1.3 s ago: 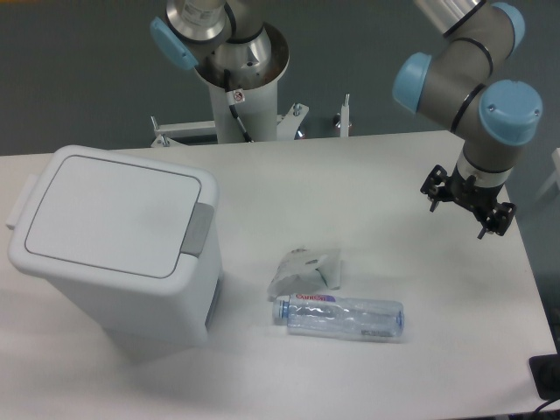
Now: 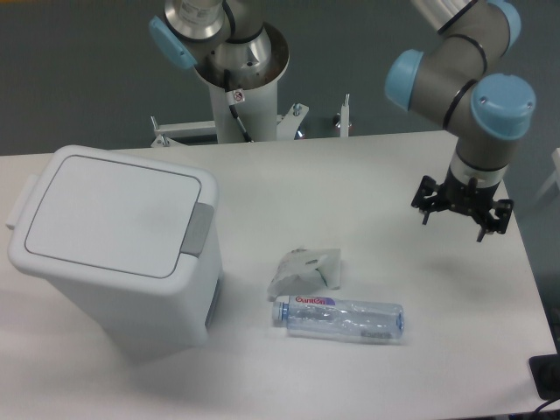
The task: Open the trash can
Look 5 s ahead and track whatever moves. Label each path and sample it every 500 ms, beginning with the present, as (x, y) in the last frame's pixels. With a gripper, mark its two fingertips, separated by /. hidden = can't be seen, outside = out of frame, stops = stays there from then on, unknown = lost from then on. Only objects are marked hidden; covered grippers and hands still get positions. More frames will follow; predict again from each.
white trash can lid: (113, 216) (113, 216) (113, 216) (113, 216) (113, 216) (113, 216) (113, 216) (97, 206) (60, 182) (39, 168) (37, 166)
gripper: (481, 233)/(431, 219) (455, 252)/(403, 240) (417, 271)/(358, 260) (332, 268)/(269, 250) (291, 261)/(229, 239) (269, 252)/(208, 232) (259, 253)/(199, 232) (259, 254)/(199, 234) (261, 259)/(202, 238) (261, 256)/(201, 235) (328, 253)/(264, 236)

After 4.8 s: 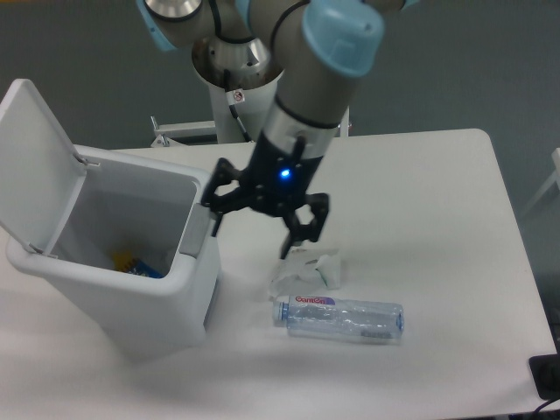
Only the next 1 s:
gripper: (282, 253)/(219, 233) (399, 253)/(337, 239) (457, 249)/(402, 230)

